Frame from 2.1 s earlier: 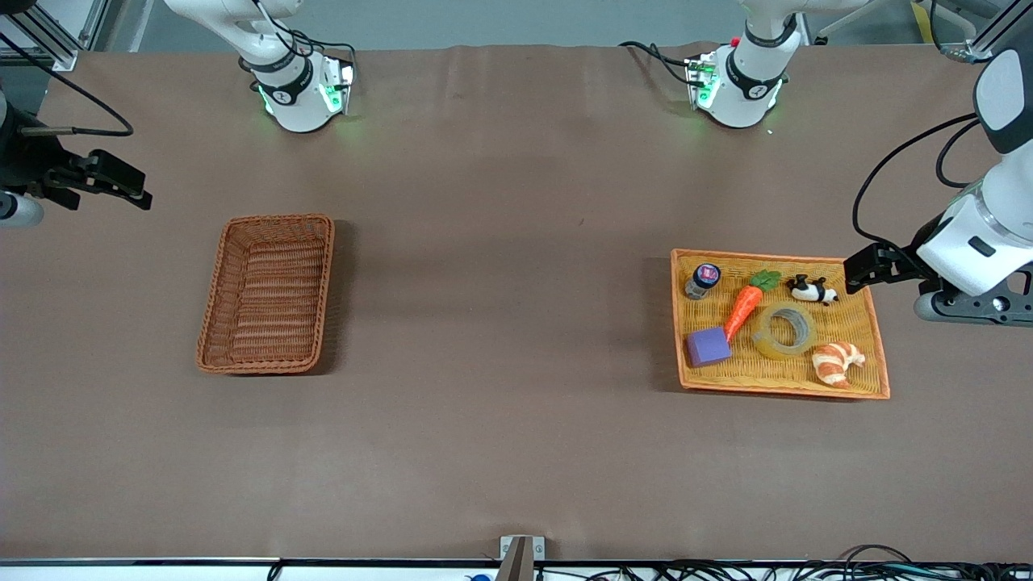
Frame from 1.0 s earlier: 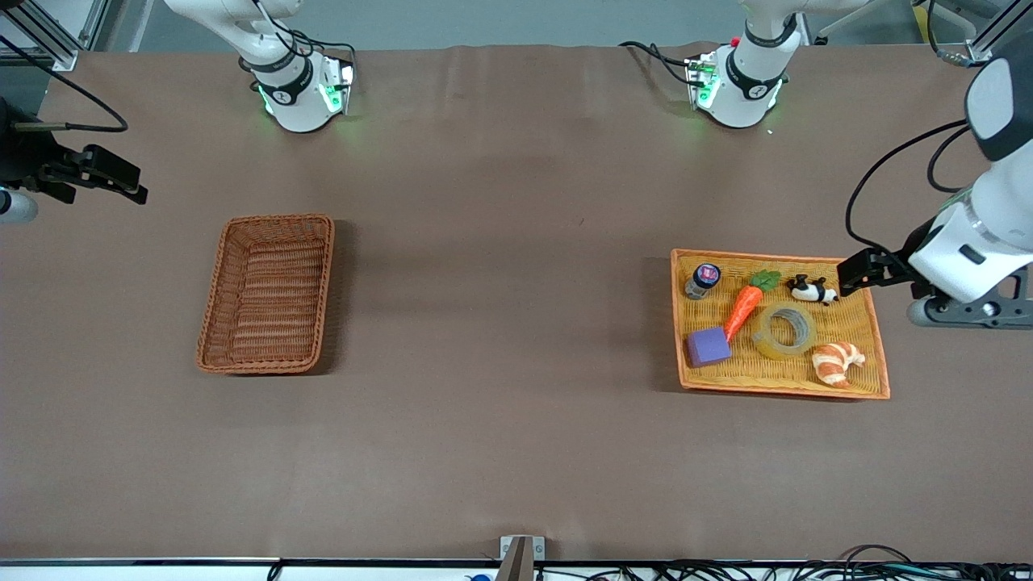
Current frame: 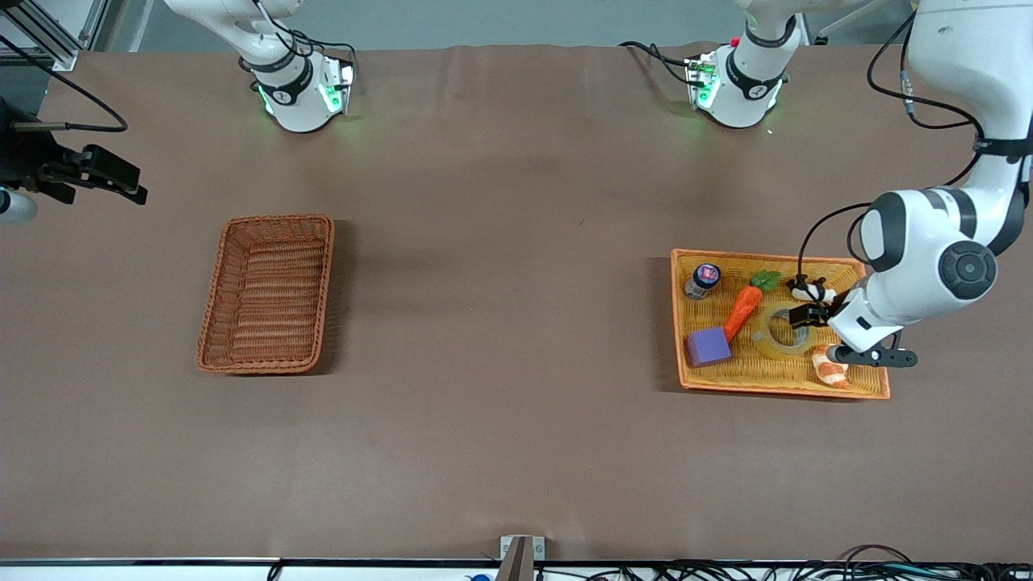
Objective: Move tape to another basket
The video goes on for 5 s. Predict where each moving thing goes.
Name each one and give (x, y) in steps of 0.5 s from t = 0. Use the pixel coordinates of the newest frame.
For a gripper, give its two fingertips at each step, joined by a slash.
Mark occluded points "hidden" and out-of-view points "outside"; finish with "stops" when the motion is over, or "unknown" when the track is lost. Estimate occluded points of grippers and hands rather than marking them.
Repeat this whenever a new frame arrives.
yellowish tape roll: (783, 331) (783, 331) (791, 324) (762, 311) (648, 311) (534, 310) (485, 308) stops
robot's left gripper: (795, 324)/(841, 327) (782, 327)/(823, 330) (802, 331)/(812, 332) (821, 307)/(833, 309) (670, 300)/(681, 301) (530, 309)/(540, 308) (482, 300)/(503, 301) (493, 301)/(538, 301) (575, 295)/(630, 293) (668, 274)/(727, 273) (780, 243)/(844, 242)
robot's right gripper: (76, 197)/(142, 197) (76, 197)/(142, 198) (76, 197)/(142, 198) (76, 197)/(142, 198) (76, 197)/(142, 198) (76, 198)/(142, 198) (76, 198)/(142, 198) (91, 209)/(158, 207) (277, 259)/(337, 254) (382, 294)/(431, 288) (424, 302)/(468, 292)

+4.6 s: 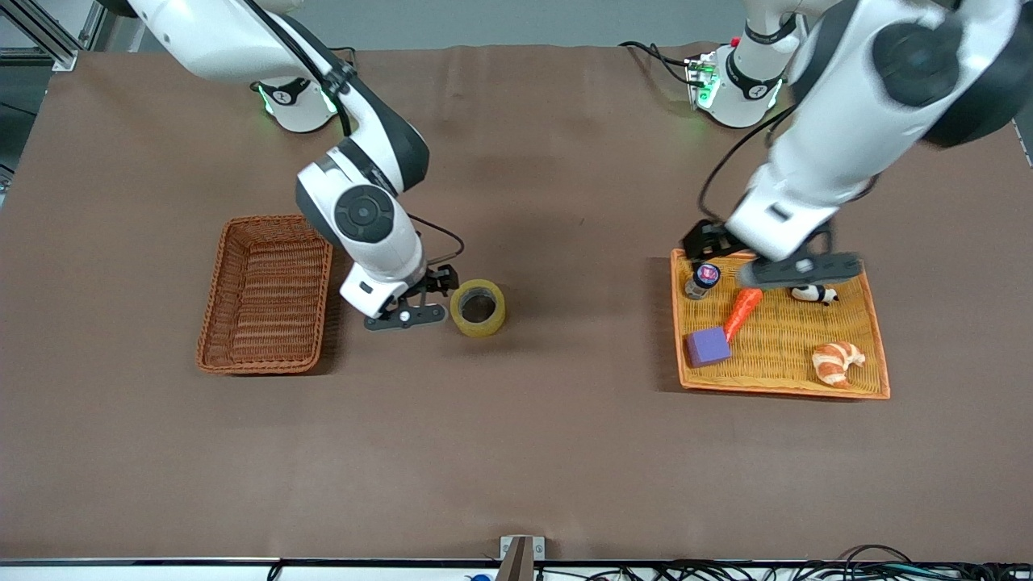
yellowish tape roll: (478, 307) (478, 307) (478, 307) (478, 307) (478, 307) (473, 309) (444, 322) (334, 335) (299, 322) (283, 304) (276, 298)
robot's left gripper: (690, 266)/(750, 263) (798, 237)/(863, 238) (862, 229)/(929, 235) (886, 225)/(957, 229) (897, 216)/(967, 219) (839, 253)/(902, 258) (828, 257)/(890, 263) (830, 261)/(893, 266) (857, 253)/(920, 256) (850, 253)/(914, 256) (844, 253)/(907, 257)
robot's right gripper: (393, 298)/(441, 291) (428, 305)/(471, 295) (435, 318)/(476, 306) (438, 318)/(478, 305) (443, 318)/(477, 308) (454, 317)/(465, 314) (425, 327)/(435, 325) (302, 344)/(314, 344) (230, 322)/(241, 321) (241, 304)/(251, 302) (246, 303)/(258, 301)

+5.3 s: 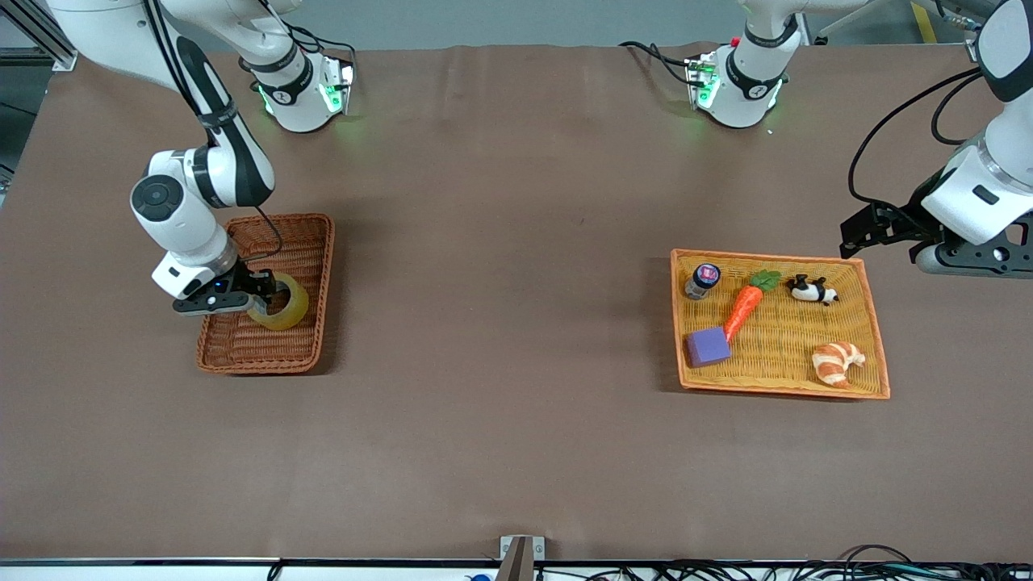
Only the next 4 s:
robot's left gripper: (845, 254)/(908, 258) (849, 255)/(914, 259) (850, 255)/(915, 259) (850, 255)/(915, 259) (849, 255)/(914, 259) (851, 257)/(916, 261) (859, 264)/(925, 266) (861, 270)/(928, 271) (863, 270)/(931, 271)
robot's right gripper: (232, 304)/(265, 300) (160, 305)/(212, 303) (105, 255)/(166, 257) (51, 199)/(118, 203) (39, 196)/(109, 200) (41, 200)/(110, 203) (52, 209)/(119, 211) stops

